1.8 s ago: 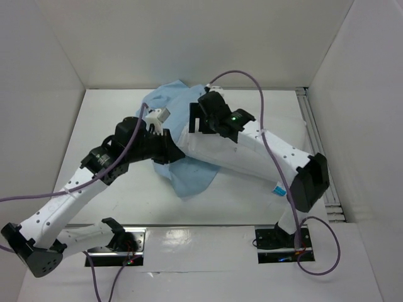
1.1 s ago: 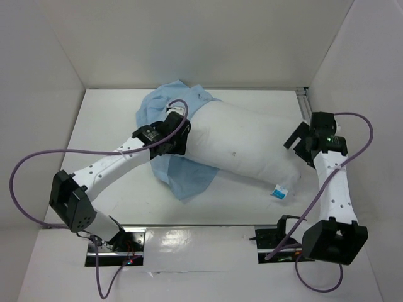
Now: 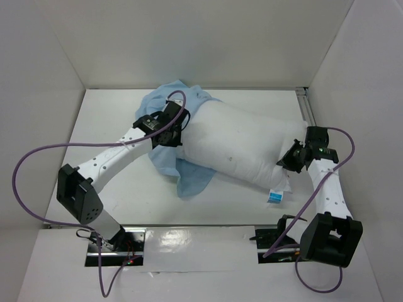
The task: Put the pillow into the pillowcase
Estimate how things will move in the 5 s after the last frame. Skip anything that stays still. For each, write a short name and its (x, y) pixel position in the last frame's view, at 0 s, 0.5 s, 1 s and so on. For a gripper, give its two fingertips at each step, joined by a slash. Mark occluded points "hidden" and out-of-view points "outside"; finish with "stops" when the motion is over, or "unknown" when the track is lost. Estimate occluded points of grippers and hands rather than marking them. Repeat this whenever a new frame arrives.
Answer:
white pillow: (229, 142) (226, 133) (219, 129) (198, 150) (196, 150) (190, 149) (181, 147) (209, 129) (223, 133) stops
light blue pillowcase: (174, 135) (175, 132) (171, 132) (136, 146) (133, 147) (133, 146) (131, 144) (176, 113) (183, 111) stops
robot's left gripper: (174, 142)/(174, 142) (171, 140)/(171, 140) (233, 110)/(233, 110) (198, 141)/(211, 145) (170, 105)/(185, 106) (165, 109)/(165, 109) (189, 111)/(189, 111) (227, 119)/(227, 119) (183, 107)/(202, 109) (151, 161)/(169, 161) (156, 150)/(174, 149)
robot's right gripper: (278, 164)/(278, 164) (277, 163)/(277, 163) (267, 111)/(267, 111) (232, 171)/(239, 174) (240, 151)/(259, 159) (268, 145)/(285, 158) (233, 152)/(233, 152) (236, 146)/(236, 146) (261, 123)/(283, 131) (211, 144)/(234, 137) (217, 148)/(240, 141)

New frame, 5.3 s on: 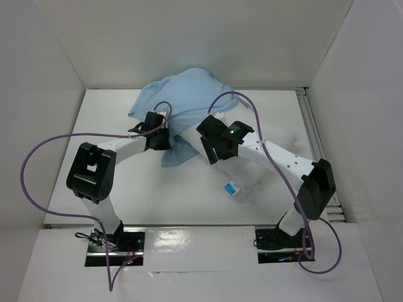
white pillow: (223, 133) (217, 110) (208, 134) (192, 109) (184, 147) (180, 146) (180, 146) (177, 145) (197, 135) (188, 140) (203, 133)
light blue pillowcase: (184, 108) (178, 96) (168, 109) (160, 102) (131, 135) (134, 142) (135, 142) (138, 140) (167, 138) (176, 125) (205, 107)
robot's left gripper: (170, 147)/(170, 147) (189, 123)/(189, 123) (202, 160)/(202, 160) (207, 116)/(207, 116) (178, 154)/(188, 156) (172, 119)/(190, 119) (164, 125)/(174, 127) (178, 125)/(178, 125) (230, 105)/(230, 105) (225, 124)/(225, 124) (199, 117)/(215, 120)
robot's right gripper: (218, 157)/(240, 149) (227, 112)/(227, 112) (218, 148)/(218, 148) (219, 97)/(219, 97) (187, 161)/(206, 157) (253, 120)/(270, 130) (234, 143)/(248, 151) (226, 150)/(226, 150) (226, 110)/(226, 110) (205, 165)/(205, 165) (186, 162)/(203, 161)

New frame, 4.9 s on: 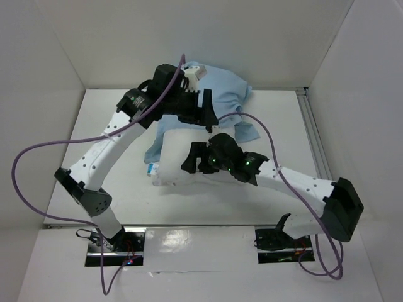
white pillow: (203, 133) (203, 133) (192, 133) (189, 133) (190, 129) (190, 125) (190, 126) (200, 127) (209, 132) (217, 134) (219, 134)
light blue pillowcase: (205, 107) (204, 105) (202, 109) (201, 110) (210, 103) (215, 98) (215, 98) (217, 98) (231, 117) (235, 121) (235, 122)
robot's left gripper: (202, 119)/(218, 122) (192, 145)/(209, 150) (182, 155)/(202, 163) (176, 165)/(193, 175) (185, 148)/(185, 148) (184, 138)/(184, 138) (183, 140)/(183, 140) (199, 142)/(199, 142) (208, 133)/(208, 133) (222, 147)/(222, 147) (192, 126)/(206, 128)
robot's right gripper: (183, 165)/(198, 165) (238, 143)/(257, 150) (198, 159)/(215, 159) (232, 147)/(252, 150) (227, 145)/(245, 141) (231, 138)/(249, 134) (238, 129)/(238, 129) (224, 133)/(224, 133) (208, 183)/(208, 183) (223, 189)/(227, 187) (209, 166)/(232, 162)

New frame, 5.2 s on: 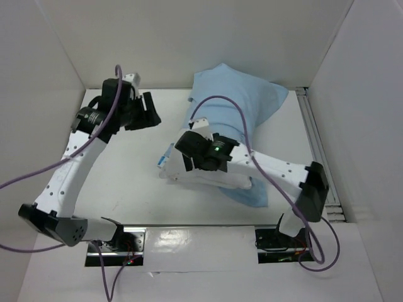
white pillow: (219, 134) (236, 131) (241, 132) (241, 131) (246, 129) (247, 128) (245, 128) (227, 117) (212, 122) (199, 137) (198, 138)
light blue pillowcase: (234, 122) (237, 116) (238, 116) (238, 116) (240, 122) (241, 122) (237, 126) (220, 123) (200, 126) (190, 135) (191, 138)
robot's left gripper: (146, 124)/(162, 121) (157, 158)/(173, 156) (172, 166)/(188, 162) (182, 168)/(198, 169) (181, 152)/(198, 156) (197, 150)/(208, 154) (200, 151)/(200, 151) (200, 149)/(200, 149) (207, 133)/(207, 133) (192, 194)/(193, 195) (175, 143)/(189, 151)
robot's right gripper: (193, 161)/(214, 156) (245, 154)/(247, 154) (218, 149)/(241, 148) (229, 143)/(229, 143) (240, 129)/(240, 129) (239, 129)/(239, 129) (238, 127)/(238, 127) (209, 121)/(209, 121) (201, 84)/(201, 84) (191, 153)/(191, 153) (190, 162)/(209, 156)

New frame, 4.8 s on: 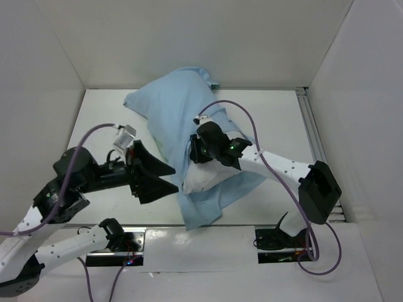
white pillow: (198, 138) (198, 138) (198, 138) (185, 139) (179, 140) (178, 140) (173, 133) (162, 130) (166, 134) (174, 139) (173, 143)
light blue pillowcase: (191, 138) (191, 138) (192, 139) (178, 143) (166, 144) (163, 143) (163, 137) (156, 134) (158, 138) (163, 142) (162, 146)
robot's left gripper: (177, 171)/(181, 186) (173, 128)/(194, 128) (183, 124)/(183, 124) (161, 130)/(171, 129) (181, 121)/(199, 128) (184, 140)/(192, 145) (214, 133)/(214, 133) (226, 127)/(226, 127) (221, 140)/(221, 140) (222, 140)/(222, 140) (226, 148)/(226, 148)
robot's right gripper: (190, 157)/(197, 155) (226, 150)/(249, 153) (241, 162)/(244, 164) (232, 145)/(232, 145) (232, 131)/(249, 138) (220, 155)/(236, 162) (209, 152)/(209, 152) (195, 146)/(195, 146) (195, 152)/(206, 155) (239, 138)/(253, 146) (223, 142)/(223, 142)

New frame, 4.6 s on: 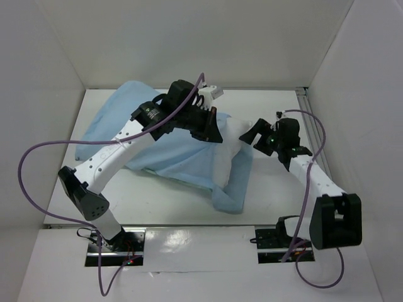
white pillow: (176, 141) (172, 144) (165, 152) (155, 170) (154, 169) (152, 165) (150, 159) (151, 161) (152, 161) (153, 156) (166, 150)
light blue pillowcase: (164, 143) (162, 147) (158, 154) (149, 174) (147, 174) (147, 171) (151, 167) (150, 170) (149, 170) (151, 165) (160, 160)
robot's left gripper: (223, 141)/(223, 141) (229, 145)/(229, 145) (242, 141)/(242, 141) (210, 138)/(226, 141) (209, 152)/(229, 159) (202, 163)/(205, 165) (203, 144)/(203, 144) (194, 156)/(194, 156) (194, 147)/(194, 147) (195, 142)/(195, 142) (200, 139)/(200, 139)
robot's right gripper: (240, 138)/(253, 145) (216, 142)/(216, 142) (214, 138)/(214, 138) (230, 139)/(244, 148) (257, 147)/(273, 158) (260, 148)/(277, 159) (256, 142)/(271, 150) (207, 157)/(215, 157) (192, 167)/(206, 169) (196, 163)/(198, 163) (218, 150)/(218, 150)

